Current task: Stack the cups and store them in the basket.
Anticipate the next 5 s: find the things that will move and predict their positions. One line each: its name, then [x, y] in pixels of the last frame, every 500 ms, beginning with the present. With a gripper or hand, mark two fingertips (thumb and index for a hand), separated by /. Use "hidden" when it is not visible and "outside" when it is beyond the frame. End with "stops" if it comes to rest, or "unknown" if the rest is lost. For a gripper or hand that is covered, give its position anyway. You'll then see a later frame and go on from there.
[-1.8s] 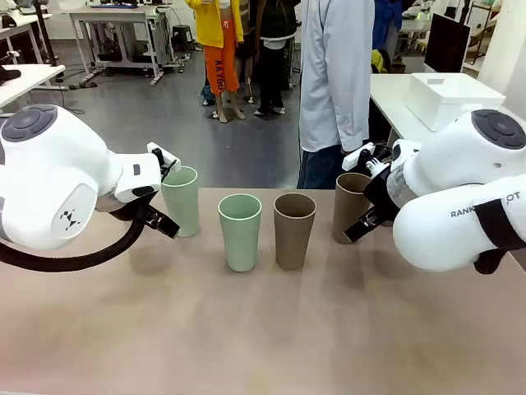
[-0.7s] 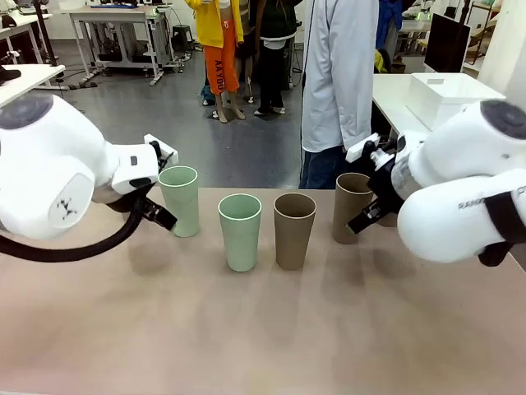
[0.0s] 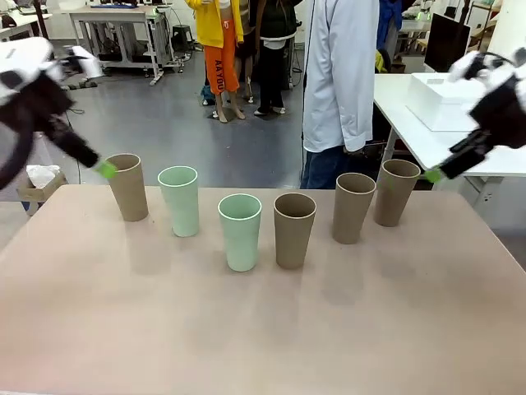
hand on the left: [363, 151]/[358, 155] [364, 151]/[358, 155] [364, 151]/[358, 155] [364, 151]/[358, 155] [362, 151]/[357, 155] [354, 148]/[348, 151] [311, 153]/[304, 155] [277, 163]/[271, 165] [244, 174]/[237, 176] [221, 183]/[214, 185] [229, 187]/[222, 189]
robot's left gripper: [114, 173]/[97, 155] [13, 203]/[22, 178] outside/[3, 181] outside stops
robot's right gripper: [452, 157]/[428, 178] [490, 174]/[484, 198] [500, 180]/[502, 205] [505, 176]/[508, 200] [505, 180]/[508, 203] stops

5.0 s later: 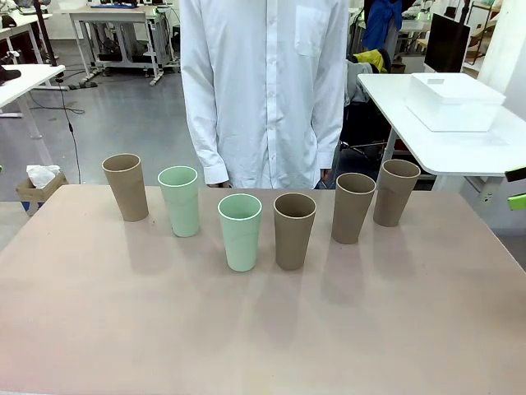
robot's left gripper: outside outside [14, 178]/[29, 161] [35, 163]/[51, 149] [52, 178]/[67, 165] [51, 177]/[66, 165] [72, 192]/[84, 177] [88, 203]/[98, 186] [98, 200]/[107, 184] [108, 196]/[115, 180] [115, 196]/[121, 180]
robot's right gripper: [507, 180]/[510, 204] [507, 180]/[509, 204] [485, 158]/[490, 175] [463, 145]/[474, 158] [447, 162]/[456, 175] [449, 163]/[457, 176] [429, 178]/[438, 193] [413, 182]/[422, 197] [409, 181]/[417, 196] [403, 182]/[412, 196] [395, 186]/[405, 200]

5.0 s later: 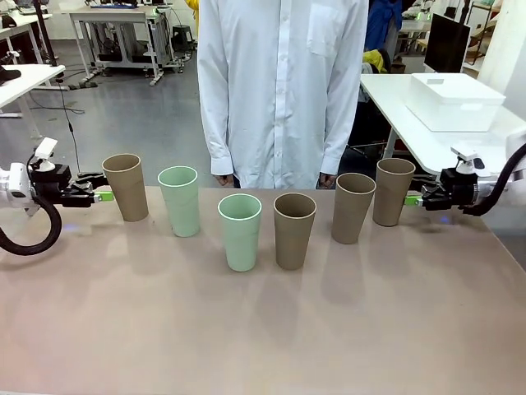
brown cup: [127, 187] [130, 188] [131, 188] [133, 188] [134, 188] [135, 187] [135, 187] [136, 186] [136, 185] [133, 181] [110, 162]
brown cup: [393, 192] [393, 193] [391, 193] [389, 193] [389, 193] [389, 193] [389, 193] [388, 194] [387, 194] [389, 189] [399, 169]
robot's left gripper: [115, 196]/[121, 180] [123, 196]/[130, 180] [129, 199]/[136, 183] [138, 203]/[144, 188] [144, 201]/[149, 186] [144, 202]/[150, 187] [144, 200]/[150, 187] [148, 197]/[152, 188] [147, 198]/[151, 187] [146, 197]/[151, 186] [118, 163]/[125, 151]
robot's right gripper: [395, 186]/[405, 200] [392, 191]/[403, 205] [386, 192]/[398, 206] [380, 194]/[392, 208] [378, 193]/[390, 207] [376, 193]/[389, 207] [376, 193]/[389, 206] [374, 195]/[383, 204] [375, 194]/[386, 205] [375, 193]/[387, 204] [390, 155]/[400, 168]

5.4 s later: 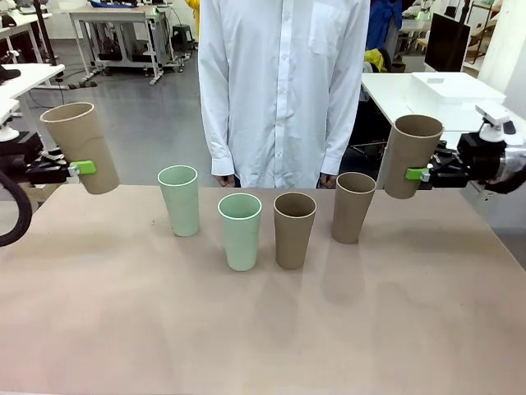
brown cup: [83, 147] [88, 176] [89, 195] [87, 200] stops
green cup: [180, 201] [180, 201] [180, 201] [180, 201] [180, 201] [180, 201] [181, 193] [142, 128] [78, 85] [75, 137] [80, 177]
brown cup: [353, 207] [353, 207] [353, 207] [353, 207] [353, 207] [353, 207] [353, 198] [393, 140] [454, 114] [455, 157] [447, 183]
brown cup: [410, 156] [428, 182] [438, 201] [439, 206] stops
hand on the left: [233, 184]/[226, 187] [233, 185]/[225, 187] [233, 185]/[226, 187] [233, 185]/[226, 188] [227, 183]/[217, 188] [215, 176]/[198, 190] [203, 165]/[182, 183] [164, 107]/[143, 98] [110, 65]/[71, 28] [105, 112]/[38, 91] [142, 154]/[80, 151]
hand on the right: [321, 184]/[325, 187] [320, 184]/[325, 187] [319, 184]/[324, 187] [319, 183]/[323, 186] [321, 181]/[328, 187] [329, 175]/[341, 189] [337, 164]/[352, 183] [378, 103]/[400, 112] [430, 68]/[474, 65] [432, 119]/[476, 124] [397, 150]/[430, 162]
robot's left gripper: [96, 168]/[107, 151] [99, 201]/[114, 180] [99, 221]/[114, 197] stops
robot's right gripper: [398, 156]/[407, 174] [411, 180]/[423, 202] [418, 201]/[434, 225] stops

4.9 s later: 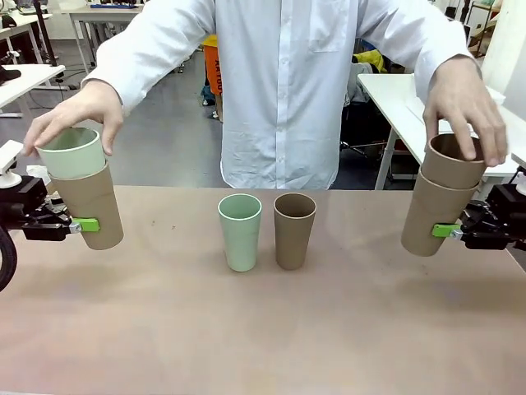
green cup: [240, 232] [238, 225] [226, 188] [97, 49] [57, 63] [60, 98] [66, 132] [70, 152] stops
brown cup: [293, 230] [297, 223] [313, 186] [436, 59] [481, 85] [477, 117] [465, 143] [459, 158] stops
hand on the left: [108, 154]/[37, 146] [246, 153]/[212, 165] [242, 142]/[219, 157] [128, 12]/[80, 0] [82, 29]/[16, 16] [81, 54]/[12, 37] [86, 70]/[25, 55] [138, 107]/[97, 98] [234, 168]/[225, 169] [228, 185]/[220, 188] [226, 184]/[219, 187]
hand on the right: [431, 146]/[471, 158] [297, 159]/[308, 173] [308, 143]/[308, 163] [418, 12]/[450, 2] [454, 51]/[510, 35] [453, 71]/[522, 67] [449, 75]/[520, 84] [412, 107]/[462, 119] [338, 172]/[344, 174] [323, 184]/[328, 187] [324, 182]/[328, 186]

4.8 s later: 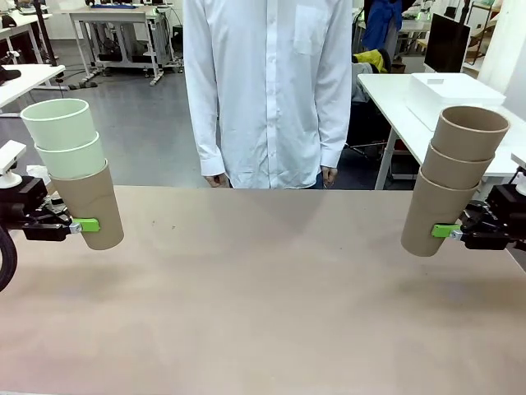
white plastic basket: [454, 101] [454, 101] [454, 101] [454, 101] [454, 101] [454, 101] [454, 101] [454, 101] [453, 98] [452, 90] [447, 79]
hand on the left: [225, 184]/[218, 187] [227, 183]/[220, 186] [229, 182]/[222, 185] [234, 184]/[227, 187] [253, 185]/[247, 188] [301, 173]/[295, 175] [335, 158]/[329, 160] [375, 138]/[369, 142] [417, 115]/[412, 123] [443, 94]/[441, 105] [460, 72]/[460, 86]
hand on the right: [324, 181]/[328, 185] [324, 182]/[329, 186] [324, 184]/[329, 187] [325, 176]/[330, 180] [327, 158]/[330, 161] outside outside outside [389, 74]/[386, 80] [413, 63]/[409, 67] [427, 50]/[423, 53]

